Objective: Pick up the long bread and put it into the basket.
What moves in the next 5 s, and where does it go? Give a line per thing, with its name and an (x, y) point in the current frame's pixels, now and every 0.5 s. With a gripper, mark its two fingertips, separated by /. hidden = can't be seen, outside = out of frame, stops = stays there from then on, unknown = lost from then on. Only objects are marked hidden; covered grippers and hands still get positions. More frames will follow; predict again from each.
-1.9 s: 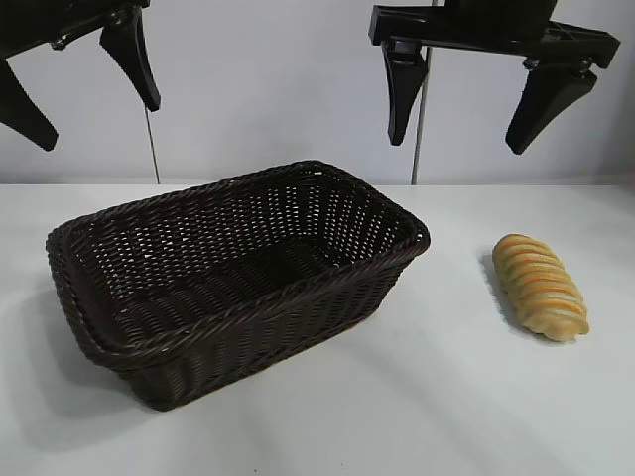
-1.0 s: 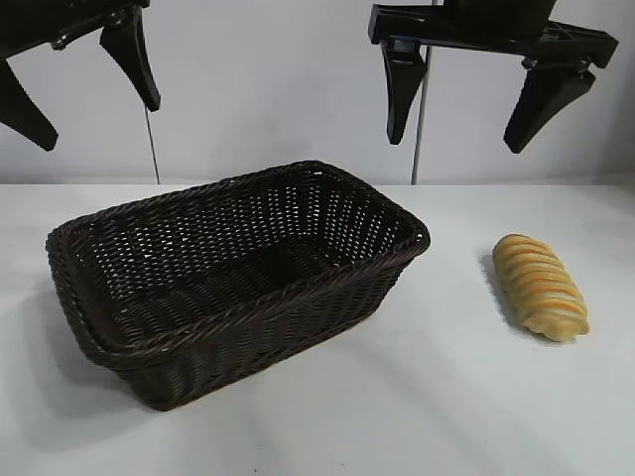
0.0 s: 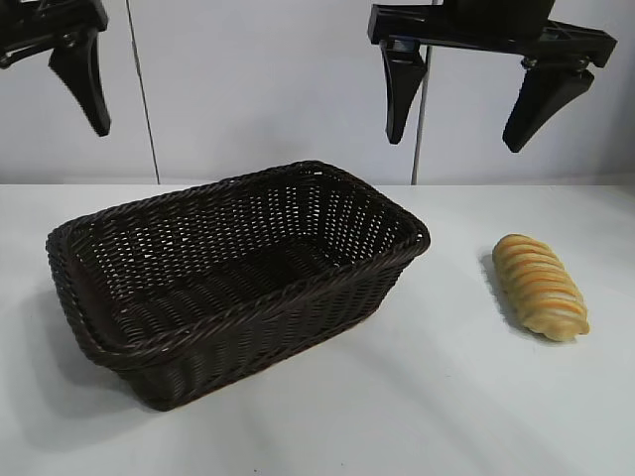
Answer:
dark wicker basket: (236, 280) (236, 280) (236, 281) (237, 284) (238, 286) (245, 272) (257, 237) (267, 239) (271, 272) stops
left gripper: (0, 164)/(104, 134) (14, 267)/(124, 221) (29, 330)/(132, 280) (46, 333)/(122, 299) (63, 336)/(111, 318) (80, 305)/(115, 294) (97, 248)/(130, 239) (122, 244)/(151, 235) (124, 275)/(159, 264) (94, 250)/(162, 228) (54, 221)/(154, 193)

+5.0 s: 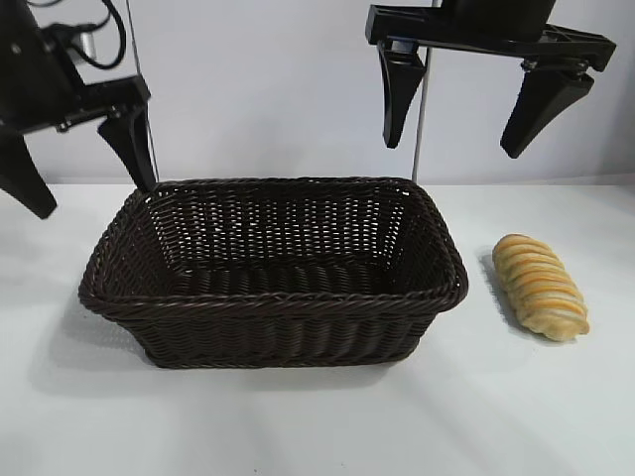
long striped bread: (540, 288) (540, 288) (540, 288) (540, 288) (540, 288) (540, 288) (543, 288) (548, 261) (558, 162) (500, 114) (403, 123)
left gripper: (47, 216)/(149, 190) (53, 182)/(156, 143) (55, 183)/(159, 141) (59, 183)/(162, 140) (61, 182)/(164, 139) (61, 182)/(164, 139) (61, 182)/(164, 139) (61, 182)/(164, 139) (58, 185)/(161, 141) (55, 188)/(159, 143) (54, 189)/(159, 145)
right gripper: (391, 147)/(510, 156) (390, 146)/(509, 155) (395, 151)/(515, 158) (439, 191)/(560, 185) (508, 214)/(628, 210) (517, 234)/(628, 236) (532, 293)/(573, 288) (540, 269)/(572, 264) (549, 175)/(590, 162) (499, 131)/(529, 117) (411, 145)/(430, 130)

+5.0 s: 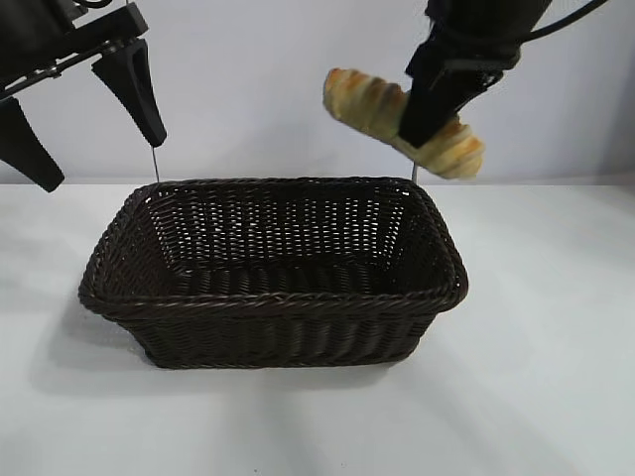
long striped bread: (403, 123) (336, 182) (319, 228) (293, 266) (278, 280) stops
right gripper: (411, 145)/(430, 130) (347, 201)/(364, 184) (329, 247)/(344, 229) (305, 277)/(325, 255) (293, 256)/(341, 219) (343, 211)/(438, 208) (356, 172)/(465, 197) (369, 146)/(484, 175) (378, 137)/(495, 164) (387, 141)/(507, 165) (391, 143)/(512, 166)

